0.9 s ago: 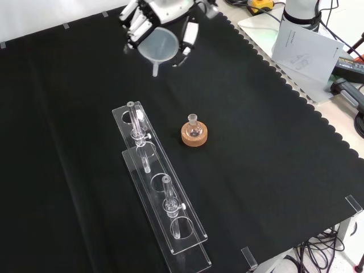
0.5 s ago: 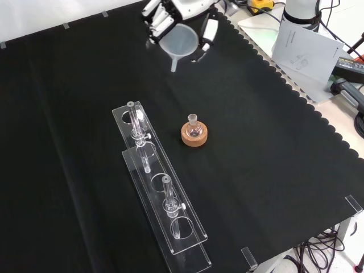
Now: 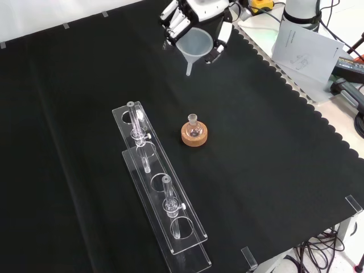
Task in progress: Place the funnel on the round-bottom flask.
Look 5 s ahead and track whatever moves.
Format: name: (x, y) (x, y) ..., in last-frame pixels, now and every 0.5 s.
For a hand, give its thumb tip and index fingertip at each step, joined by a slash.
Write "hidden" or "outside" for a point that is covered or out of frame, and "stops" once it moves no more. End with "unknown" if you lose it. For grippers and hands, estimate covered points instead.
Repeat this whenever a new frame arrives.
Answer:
translucent plastic funnel: (194, 46) (194, 59) (195, 73) (195, 84) (196, 88) (195, 92) (194, 95) (193, 97) (193, 99) (193, 102) (193, 104)
white five-fingered robot hand: (207, 62)/(173, 46) (208, 74)/(174, 60) (208, 85)/(176, 74) (209, 95)/(176, 86) (210, 99)/(177, 91) (209, 102)/(177, 95) (208, 106)/(176, 98) (206, 107)/(175, 100) (206, 109)/(175, 103) (206, 111)/(175, 105) (205, 113)/(175, 108)

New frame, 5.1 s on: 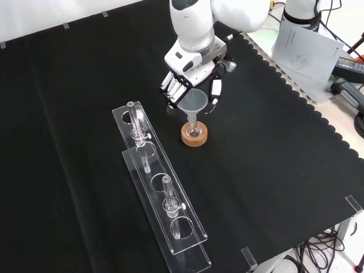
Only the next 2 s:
white five-fingered robot hand: (205, 113)/(175, 108) (212, 113)/(176, 109) (217, 112)/(175, 109) (224, 108)/(172, 102) (220, 92)/(167, 86)

